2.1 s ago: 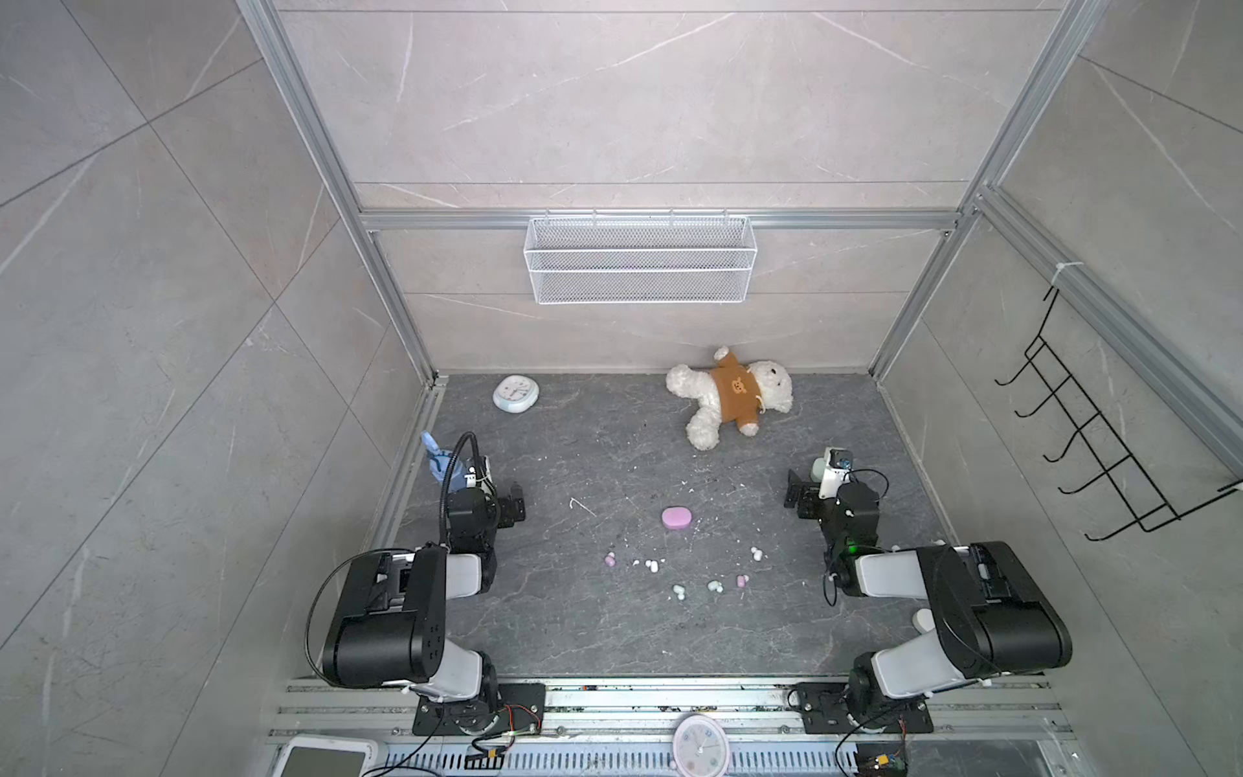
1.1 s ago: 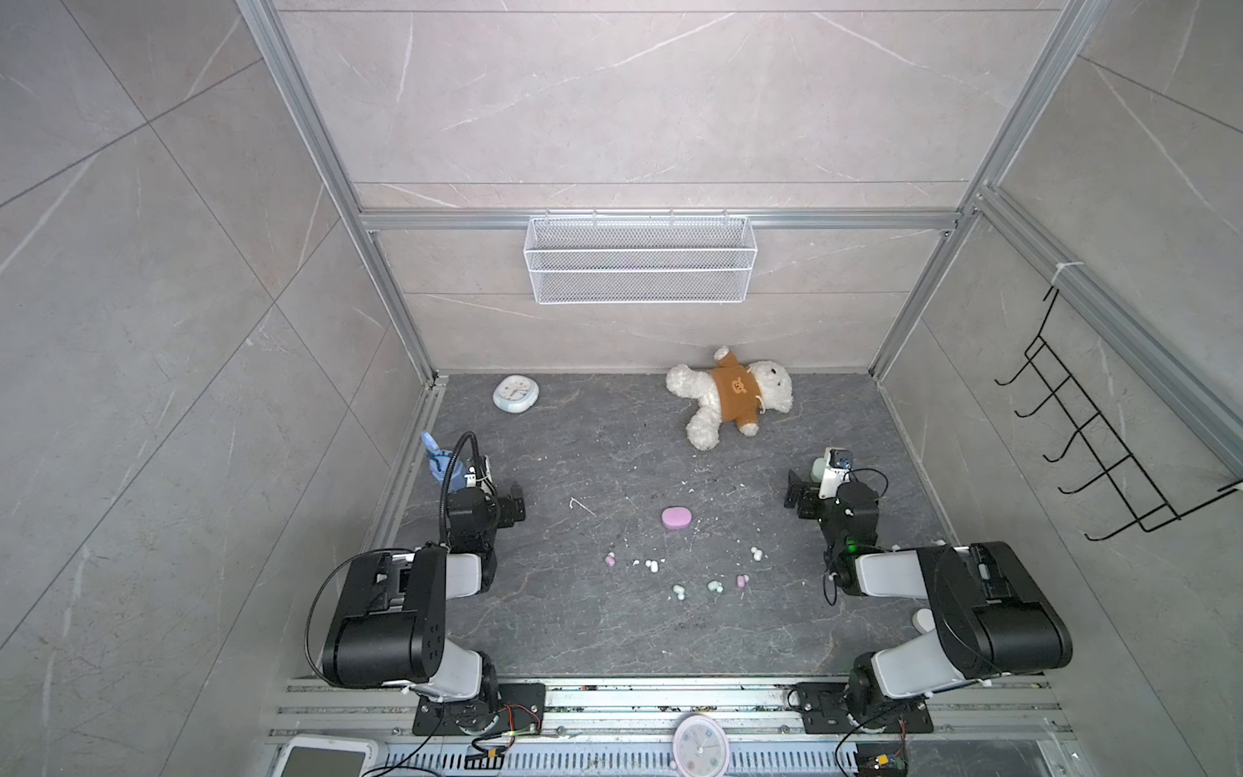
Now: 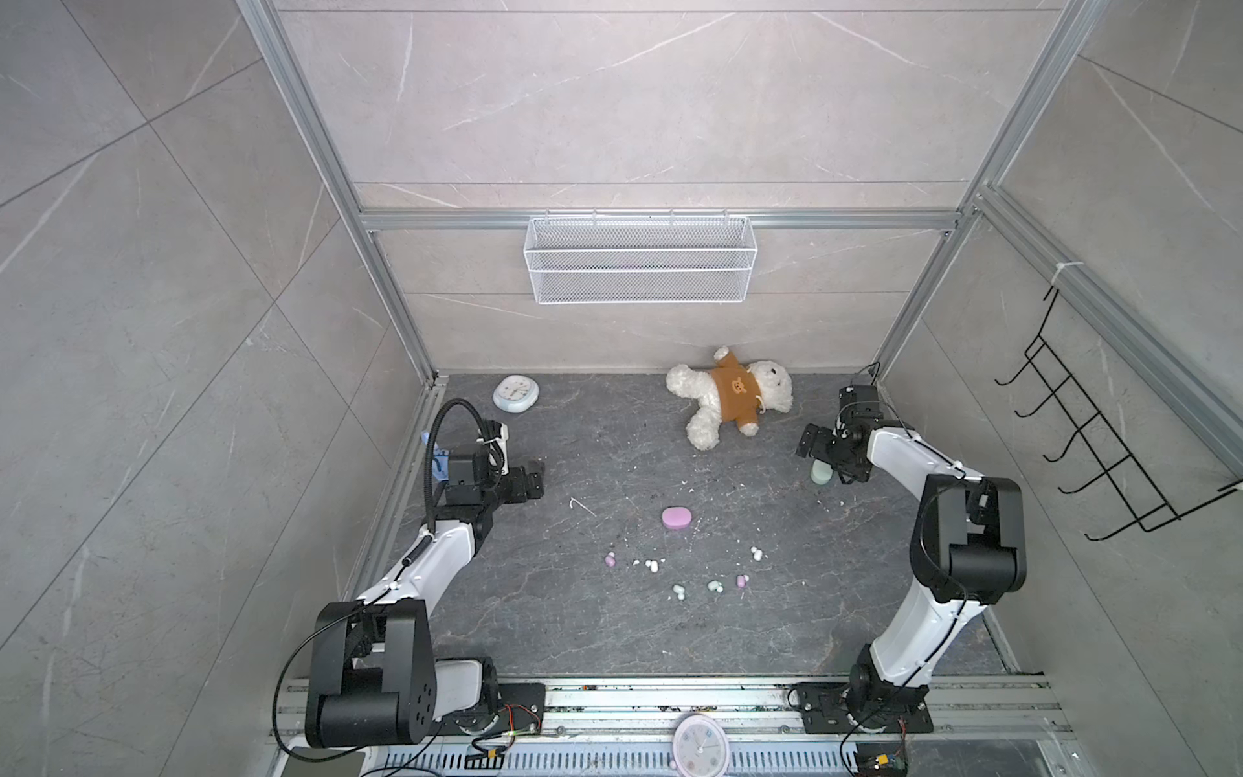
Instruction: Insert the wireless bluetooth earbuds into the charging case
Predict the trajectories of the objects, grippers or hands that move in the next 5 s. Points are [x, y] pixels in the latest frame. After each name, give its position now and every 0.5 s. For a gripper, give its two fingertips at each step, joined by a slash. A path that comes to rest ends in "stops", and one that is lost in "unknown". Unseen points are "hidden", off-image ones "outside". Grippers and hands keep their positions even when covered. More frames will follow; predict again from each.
mint green charging case: [820, 470] [821, 472] hidden [833, 468] [833, 468] [833, 468] [833, 468] [830, 470] [827, 471] [800, 479] [758, 490]
robot's left gripper: [498, 469]/[543, 466] [498, 470]/[543, 467] [498, 470]/[543, 467] [500, 470]/[544, 467] [502, 471]/[546, 469] [502, 472]/[546, 470] [502, 474]/[547, 472] [502, 475]/[547, 473] [503, 474]/[547, 472] [528, 468]/[571, 470] [596, 485]/[633, 508]
robot's right gripper: [803, 449]/[845, 467] [808, 474]/[851, 488] [837, 482]/[882, 499] [831, 450]/[868, 473] [823, 456]/[853, 480] [821, 457]/[851, 481] [821, 460]/[851, 483] [822, 459]/[845, 477] [820, 460]/[843, 477] [800, 471]/[823, 488] [748, 481]/[772, 495]

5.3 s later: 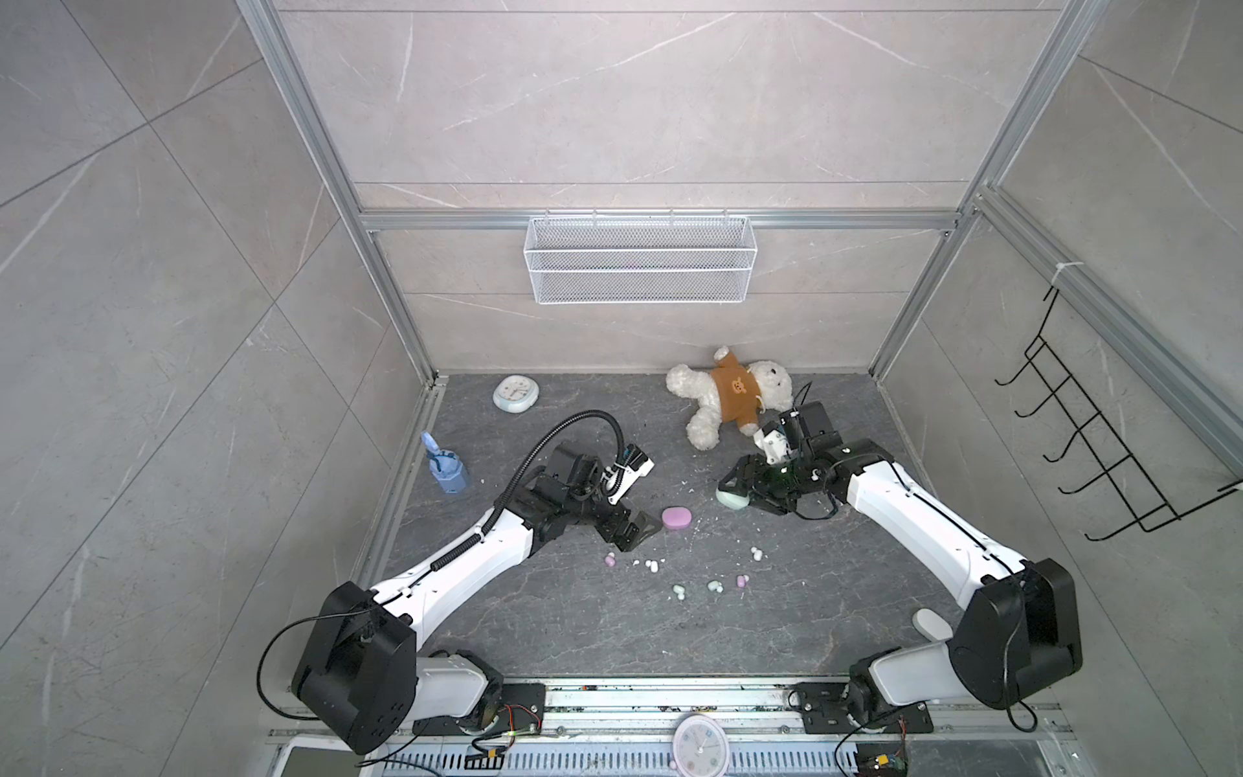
mint green charging case: [732, 497] [715, 504] [697, 511] [686, 515] stops
robot's left gripper: [632, 493]/[661, 527] [662, 507]/[680, 548] [679, 501]/[690, 538] [689, 511]/[695, 542] [691, 516]/[695, 544] stops
robot's right gripper: [719, 488]/[742, 500] [684, 497]/[703, 507] [677, 505]/[695, 513] [675, 507]/[693, 514] [675, 510]/[693, 518] [674, 508]/[691, 517] [671, 507]/[689, 517] [671, 507]/[689, 517] [671, 507]/[689, 517] [674, 503]/[696, 516] [684, 500]/[716, 516]

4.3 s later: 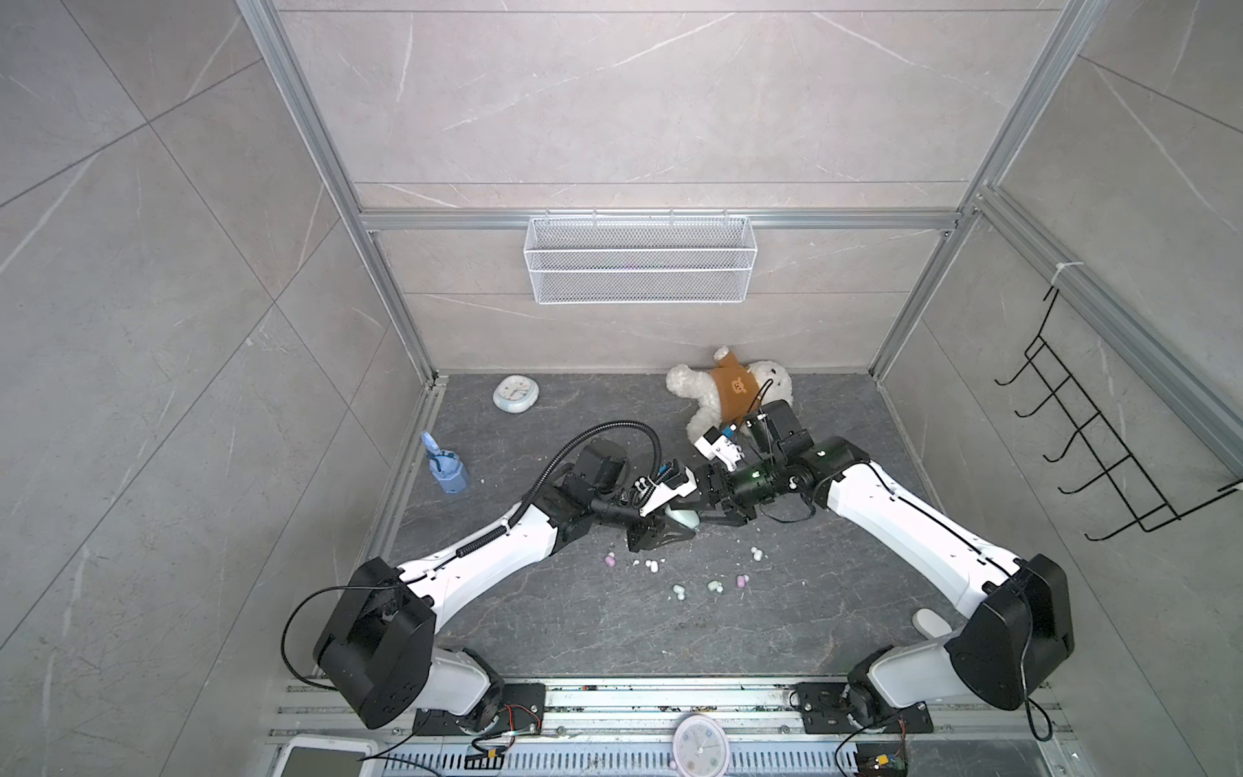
mint green charging case: [684, 517] [684, 517] [684, 517] [685, 511] [686, 507] [686, 507] [684, 508] [675, 511] [659, 512] [646, 524] [641, 530]
robot's left gripper: [689, 516]/[693, 536] [690, 522]/[694, 541] [691, 521]/[696, 538] [698, 514]/[701, 531] [699, 513]/[701, 531] [699, 518]/[701, 538] [698, 519]/[700, 539] [684, 523]/[689, 541] [668, 521]/[674, 542] [655, 539]/[662, 558] [654, 539]/[660, 558]
robot's right gripper: [671, 505]/[692, 517] [679, 501]/[707, 516] [697, 494]/[730, 507] [708, 523]/[740, 501] [693, 523]/[729, 494] [697, 501]/[739, 475] [692, 497]/[734, 474] [693, 510]/[732, 491] [702, 555]/[744, 552] [685, 561]/[725, 561] [683, 575]/[720, 576]

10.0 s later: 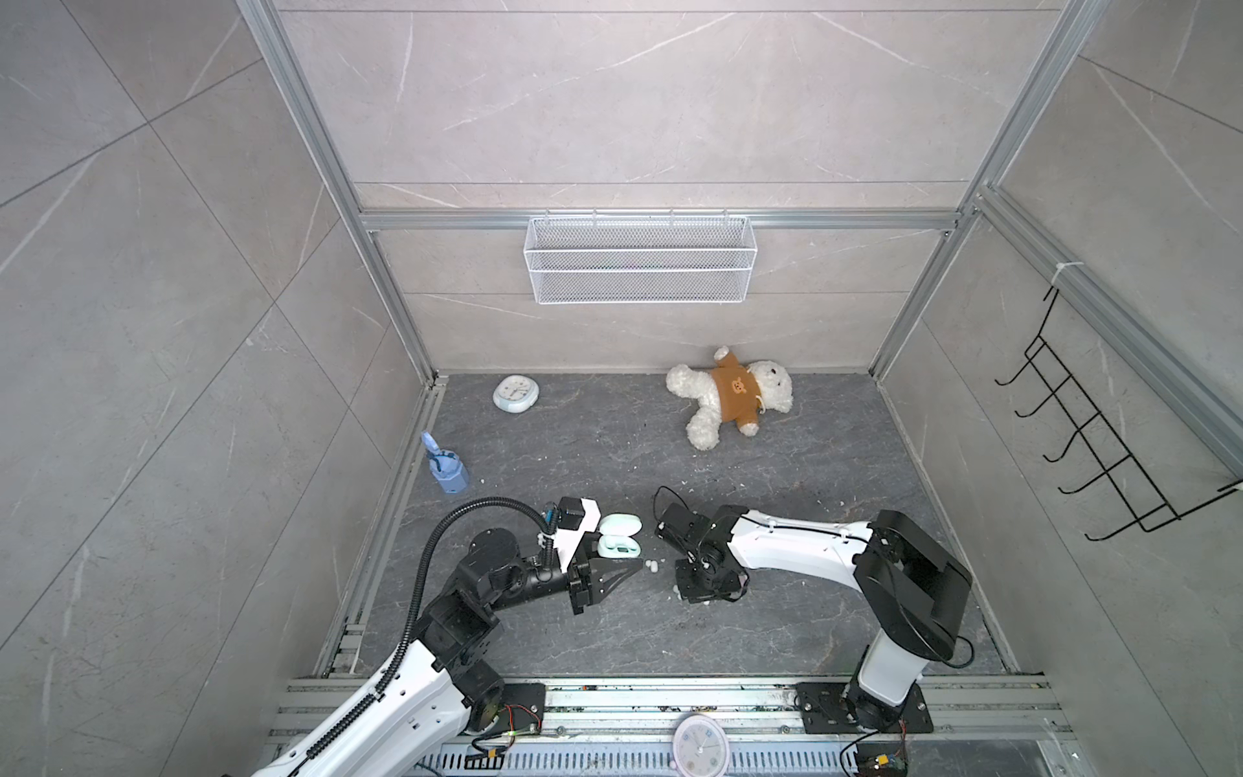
mint green charging case: [620, 536] [620, 536] [630, 525] [667, 485] [689, 464] [692, 463] [691, 465] [691, 466] [691, 466] [686, 473] [663, 487]
mint green earbud: [701, 596] [701, 596] hidden [736, 497] [720, 490] [704, 482] [700, 480] [697, 479] [693, 478] [689, 485] [670, 499]
robot's left gripper: [633, 543]/[641, 563] [633, 543]/[641, 563] [641, 535]/[649, 554] [684, 490]/[690, 509] [710, 471]/[710, 491] [710, 474]/[709, 495] [713, 479]/[711, 502] [711, 481]/[710, 503] [710, 480]/[710, 502] [710, 480]/[710, 502] [676, 494]/[679, 512]
robot's right gripper: [692, 596]/[707, 594] [696, 596]/[704, 595] [702, 573]/[709, 573] [729, 495]/[735, 496] [715, 479]/[719, 479] [698, 470]/[702, 470] [698, 469]/[702, 469] [693, 470]/[705, 470] [689, 468]/[709, 470] [689, 468]/[712, 470] [711, 502]/[735, 504]

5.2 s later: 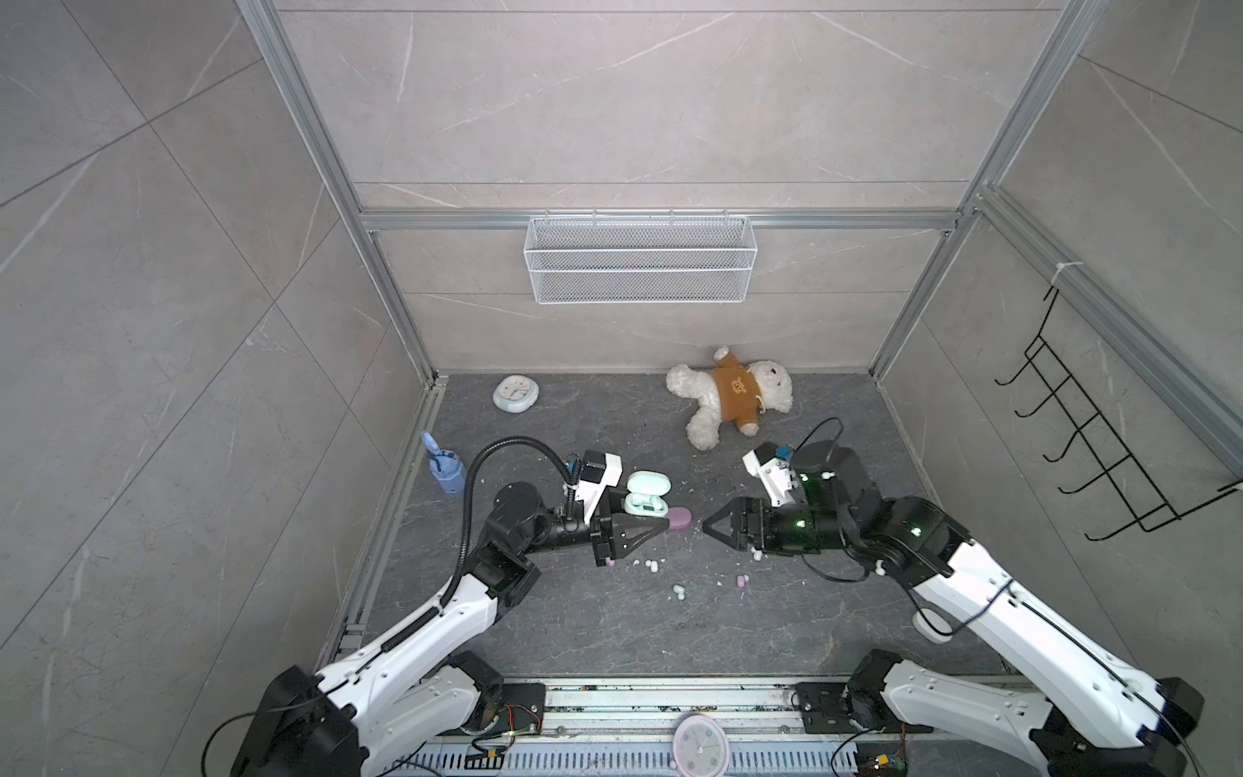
mint green charging case: [647, 493] [621, 518] [612, 528] [610, 528] [608, 528] [605, 534] [602, 538] [601, 538] [599, 538] [600, 535] [622, 511]
mint green earbud: [655, 507] [629, 531] [620, 540] [618, 542] [616, 542] [612, 546] [610, 550] [609, 550] [607, 550] [608, 547] [630, 523]
robot's left gripper: [662, 503]/[666, 523] [635, 526]/[641, 548] [629, 535]/[636, 555] [627, 534]/[634, 555] [626, 534]/[633, 555] [621, 538]/[628, 559] [619, 541]/[626, 563] [618, 543]/[625, 564] [617, 541]/[624, 562] [617, 540]/[624, 561] [637, 519]/[644, 538]
robot's right gripper: [703, 528]/[734, 534] [675, 573]/[707, 577] [660, 584]/[690, 585] [652, 590]/[681, 589] [643, 592]/[670, 590] [649, 587]/[671, 583] [658, 592]/[674, 587] [658, 594]/[670, 590] [661, 598]/[670, 595] [664, 595]/[672, 592] [686, 554]/[694, 553]

